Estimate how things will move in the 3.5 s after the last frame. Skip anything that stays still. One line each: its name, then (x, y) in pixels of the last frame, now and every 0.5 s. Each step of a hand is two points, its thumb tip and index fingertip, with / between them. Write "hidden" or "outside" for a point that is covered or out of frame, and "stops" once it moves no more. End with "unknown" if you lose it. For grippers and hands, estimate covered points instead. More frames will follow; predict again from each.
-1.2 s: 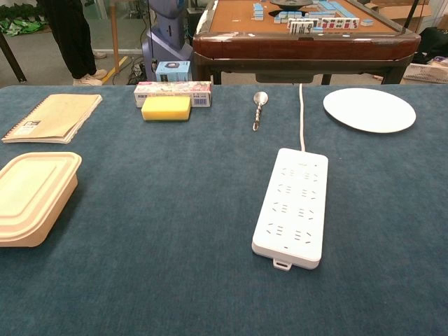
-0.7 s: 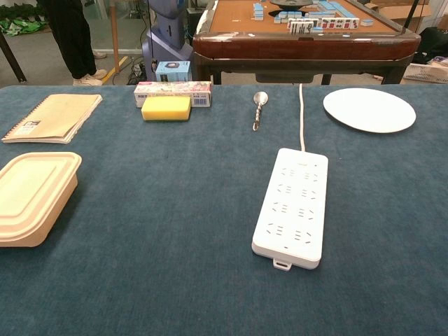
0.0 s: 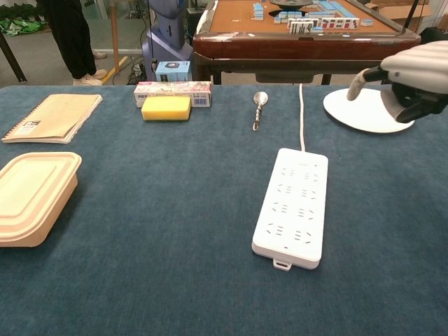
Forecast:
five-fingered robot hand: (385, 94)/(351, 98) (337, 118)/(311, 129) (327, 136)/(305, 148) (322, 144)/(302, 158) (321, 149)/(303, 163) (321, 150)/(305, 164) (319, 145)/(302, 160) (350, 113)/(324, 127)

